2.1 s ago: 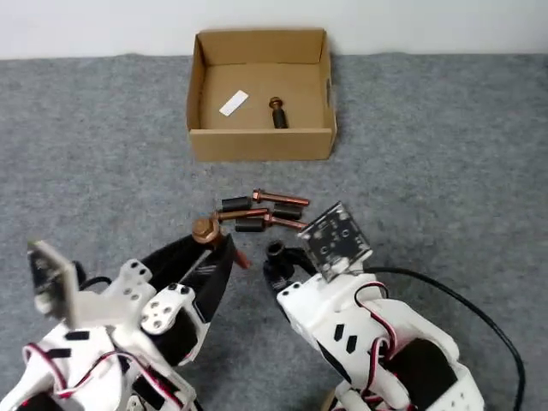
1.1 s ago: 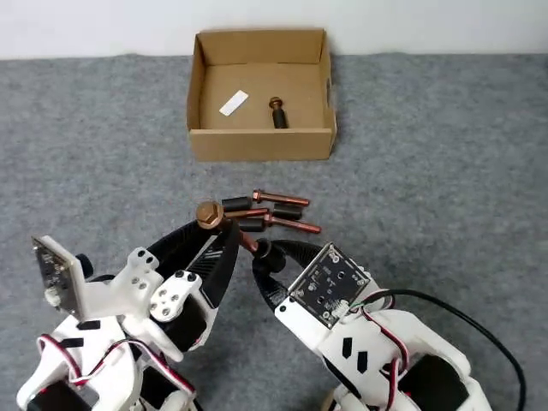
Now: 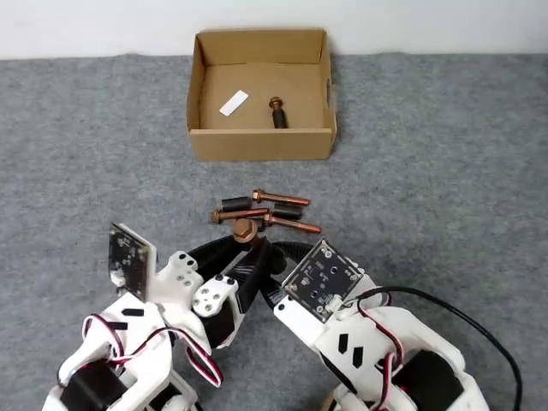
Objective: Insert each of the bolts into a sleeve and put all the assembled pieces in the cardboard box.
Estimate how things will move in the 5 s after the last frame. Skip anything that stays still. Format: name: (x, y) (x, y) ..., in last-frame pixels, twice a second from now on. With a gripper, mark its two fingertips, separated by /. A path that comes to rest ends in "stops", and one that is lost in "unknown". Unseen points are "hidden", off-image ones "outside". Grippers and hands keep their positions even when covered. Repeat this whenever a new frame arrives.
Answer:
copper bolt: (256, 244) (269, 261) (281, 251) (285, 199) (289, 146) (294, 94) hidden hidden (295, 122) stops
black sleeve: (271, 259) (273, 265) (283, 258) (286, 205) (290, 152) (294, 99) hidden hidden (295, 126) stops
left gripper: (246, 235)/(265, 239) (250, 241)/(285, 254) (218, 223)/(255, 235) (204, 239)/(234, 248) (191, 254)/(214, 262) (177, 270)/(193, 276) (177, 270)/(192, 276) (172, 269)/(188, 275) stops
right gripper: (258, 263)/(278, 246) (259, 265)/(281, 247) (270, 256)/(294, 239) (275, 203)/(296, 190) (279, 151)/(299, 142) (284, 98)/(301, 93) (286, 118)/(304, 113) (286, 128)/(311, 122) (295, 138)/(321, 131) (287, 196)/(298, 178) (283, 208)/(292, 188)

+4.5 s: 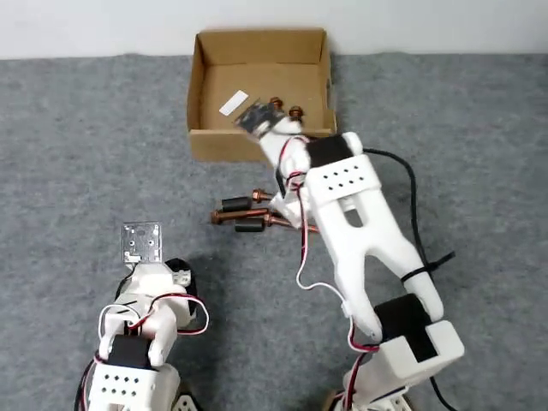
copper bolt: (280, 199) (280, 199) (280, 199) (280, 199) (282, 188) stops
copper bolt: (292, 224) (292, 224) (292, 224) (292, 223) (291, 227) (290, 233) stops
left gripper: (170, 269)/(186, 275) (170, 269)/(186, 275) (170, 269)/(186, 275) (170, 269)/(186, 275) (170, 269)/(186, 275) (170, 269)/(186, 275) (170, 269)/(186, 275) (165, 244)/(188, 243) (196, 213)/(224, 210) (241, 196)/(266, 186) (251, 195)/(273, 182)
right gripper: (287, 196)/(298, 178) (283, 208)/(292, 188) (281, 217)/(288, 195) (283, 220)/(289, 198) (281, 220)/(287, 200) (292, 209)/(299, 194) (318, 178)/(328, 166) (387, 218)/(405, 215) (436, 253)/(456, 256) (429, 266)/(449, 269) (428, 266)/(449, 269)

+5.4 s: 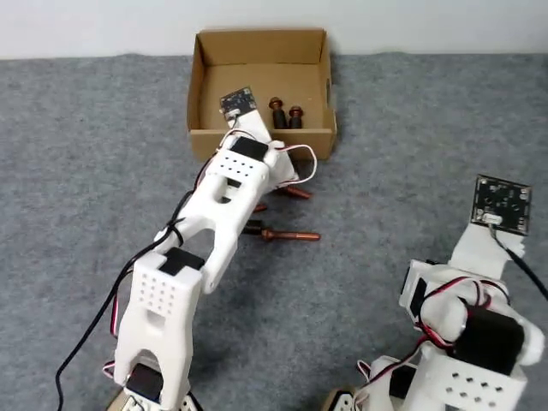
copper bolt: (282, 187) (284, 176) (286, 165) (289, 154) (263, 130) (237, 105) (217, 94) (217, 139) (217, 183) (228, 201) (241, 212)
left gripper: (259, 193)/(278, 178) (266, 178)/(283, 166) (272, 162)/(289, 154) (278, 146)/(294, 141) (252, 123)/(270, 121) (225, 99)/(247, 100) (203, 89)/(228, 91) (201, 130)/(224, 129) (199, 171)/(220, 168) (210, 190)/(231, 187) (225, 203)/(246, 202)
right gripper: (427, 266)/(448, 270) (427, 266)/(448, 270) (427, 266)/(448, 270) (427, 266)/(448, 270) (425, 270)/(445, 272) (422, 274)/(443, 275) (408, 277)/(428, 276) (345, 279)/(366, 273) (281, 281)/(304, 270) (267, 279)/(289, 265) (264, 277)/(285, 261)

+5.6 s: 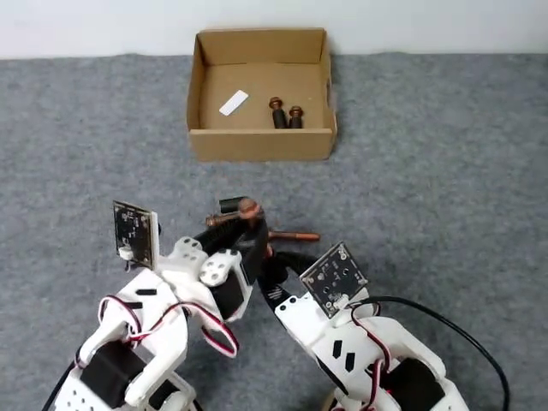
copper bolt: (258, 226) (268, 264) (283, 263) (302, 222) (318, 144) (304, 103) hidden hidden (309, 115) (309, 115) hidden
black sleeve: (275, 268) (274, 273) (283, 269) (302, 227) (318, 152) (305, 110) hidden hidden hidden hidden hidden
left gripper: (242, 219)/(264, 220) (252, 252)/(283, 261) (239, 242)/(285, 258) (201, 234)/(236, 245) (162, 266)/(176, 271) (163, 264)/(178, 269) (164, 264)/(178, 268) (162, 263)/(176, 268) (159, 263)/(174, 267) (155, 263)/(170, 267) (149, 263)/(165, 267)
right gripper: (261, 273)/(282, 256) (262, 274)/(283, 257) (271, 268)/(294, 251) (290, 228)/(315, 215) (303, 149)/(330, 146) (292, 105)/(315, 102) (294, 100)/(312, 96) (300, 114)/(320, 109) (304, 129)/(328, 123) (301, 135)/(325, 128) (272, 173)/(293, 162)

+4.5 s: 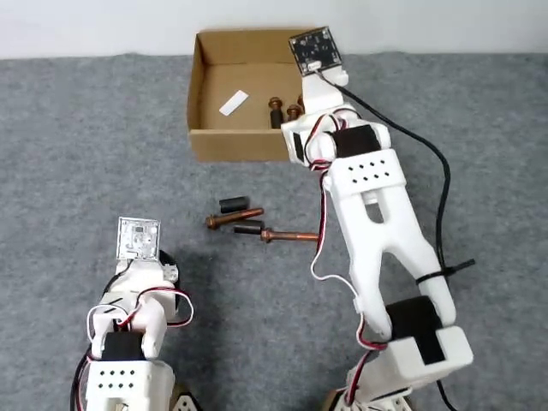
copper bolt: (290, 235) (290, 235) hidden hidden (289, 248) (300, 261) stops
black sleeve: (248, 227) (248, 227) hidden hidden hidden hidden hidden hidden (447, 259) (443, 268) (443, 268)
left gripper: (155, 263)/(170, 267) (149, 263)/(165, 267) (135, 263)/(150, 265) (132, 263)/(147, 265) (134, 263)/(149, 265) (140, 258)/(155, 259) (153, 246)/(170, 246) (146, 231)/(172, 223) (167, 237)/(189, 222) (202, 224)/(228, 207) (208, 223)/(237, 204)
right gripper: (301, 135)/(325, 128) (272, 173)/(293, 162) (248, 223)/(261, 205) (241, 238)/(249, 217) (242, 243)/(249, 227) (271, 221)/(282, 208) (348, 187)/(366, 182) (437, 244)/(457, 244) (437, 260)/(457, 263) (432, 269)/(453, 271) (432, 269)/(453, 271)

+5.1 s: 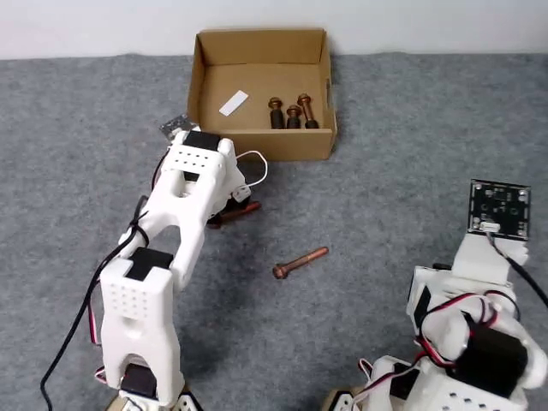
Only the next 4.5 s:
copper bolt: (233, 215) (225, 220) (222, 228) (235, 228) hidden (204, 213) (202, 198) (202, 198) (198, 202) (188, 214)
left gripper: (210, 223)/(239, 204) (204, 229)/(233, 211) (208, 240)/(237, 227) (220, 256)/(249, 247) (202, 260)/(229, 249) (189, 229)/(210, 215) (191, 202)/(210, 188) (179, 202)/(208, 184) (181, 213)/(204, 198) (177, 213)/(188, 204)

